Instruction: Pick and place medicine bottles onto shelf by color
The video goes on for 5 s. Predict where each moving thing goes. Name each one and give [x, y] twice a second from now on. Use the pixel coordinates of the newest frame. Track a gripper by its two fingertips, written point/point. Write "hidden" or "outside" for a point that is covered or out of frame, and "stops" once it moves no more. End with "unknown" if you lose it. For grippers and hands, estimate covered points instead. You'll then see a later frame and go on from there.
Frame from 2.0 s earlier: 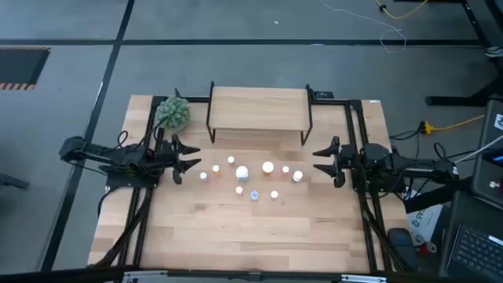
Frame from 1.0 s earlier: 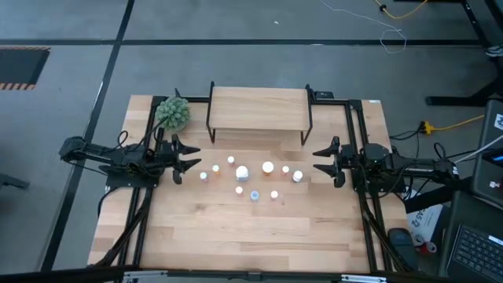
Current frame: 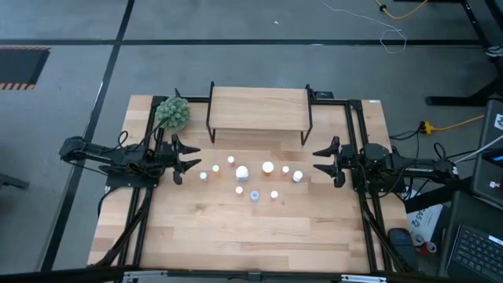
robot's right gripper: [313, 165]/[313, 155] [315, 162]/[313, 154] [324, 155]/[320, 147] [316, 155]/[313, 147] [292, 166]/[292, 155] [291, 171]/[296, 162] [296, 175]/[303, 168] [293, 177]/[301, 171] [304, 177]/[310, 167] [313, 180]/[312, 169] [313, 182]/[310, 171]

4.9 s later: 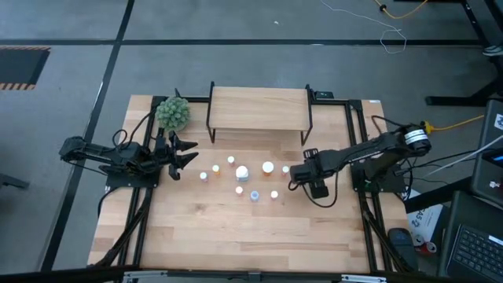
white medicine bottle: hidden hidden hidden hidden [287, 152] [277, 107] [255, 95] [244, 98] [245, 105] [243, 111] [240, 115]
robot's right gripper: [312, 181]/[310, 170] [312, 183]/[310, 173] [311, 180]/[310, 171] [301, 174]/[301, 165] [283, 154]/[284, 144] [271, 108]/[273, 98] [250, 97]/[252, 89] [241, 98]/[243, 93] [242, 105]/[244, 101] [239, 113]/[241, 108] [236, 116]/[238, 111]

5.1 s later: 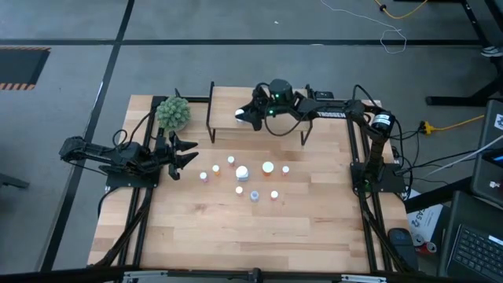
white medicine bottle: [240, 116] [240, 116] [240, 116] [239, 116] [239, 113] [239, 108] [239, 103] [239, 100] stops
robot's right gripper: [236, 116]/[238, 111] [236, 115]/[237, 109] [234, 111]/[235, 105] [235, 116]/[233, 108] [234, 144]/[230, 135] [230, 136]/[231, 127] [235, 119]/[237, 110] [240, 107]/[243, 98] [244, 106]/[248, 98] [267, 123]/[270, 115] [289, 156]/[289, 146]

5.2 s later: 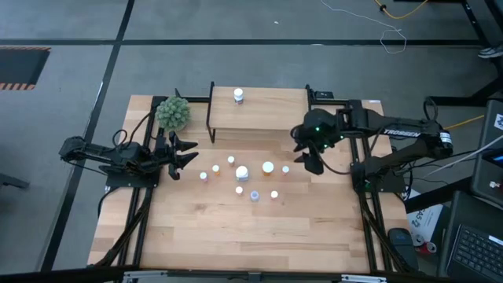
small red bottle with white cap: [285, 171] [285, 171] [285, 171] [285, 171] [285, 171] [285, 171] [285, 170] [284, 169] [281, 163] [279, 130] [282, 107]
robot's right gripper: [296, 163]/[296, 154] [309, 171]/[309, 161] [298, 189]/[298, 179] [288, 172]/[291, 163] [283, 174]/[287, 166] [284, 175]/[287, 166] [283, 172]/[287, 163] [283, 169]/[286, 164] [279, 166]/[282, 161] [274, 129]/[278, 124] [287, 99]/[291, 95]

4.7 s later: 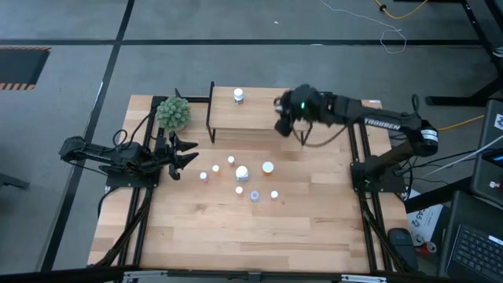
small red bottle with white cap: [279, 110] [283, 105] [288, 101] stops
robot's right gripper: [277, 109]/[281, 104] [288, 98]/[292, 94] [286, 103]/[290, 98] [284, 102]/[288, 98] [283, 103]/[289, 96] [282, 97]/[288, 90] [287, 142]/[289, 134] [278, 176]/[279, 167] [276, 198]/[275, 187] [271, 198]/[271, 188] [272, 200]/[271, 190]

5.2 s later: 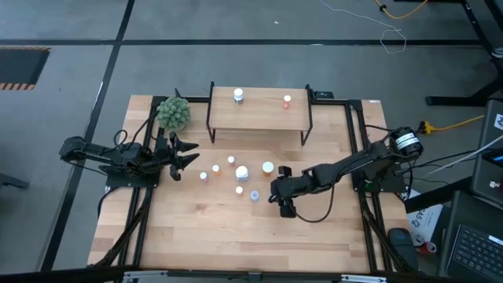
small red bottle with white cap: [274, 196] [274, 196] [274, 196] hidden [257, 136] [262, 93] [265, 89] [263, 98] stops
robot's right gripper: [272, 201]/[272, 191] [273, 200]/[273, 191] [273, 199]/[273, 193] [267, 186]/[267, 179] [253, 132]/[255, 124] [261, 91]/[263, 84] [261, 93]/[264, 87] [262, 100]/[264, 95] stops

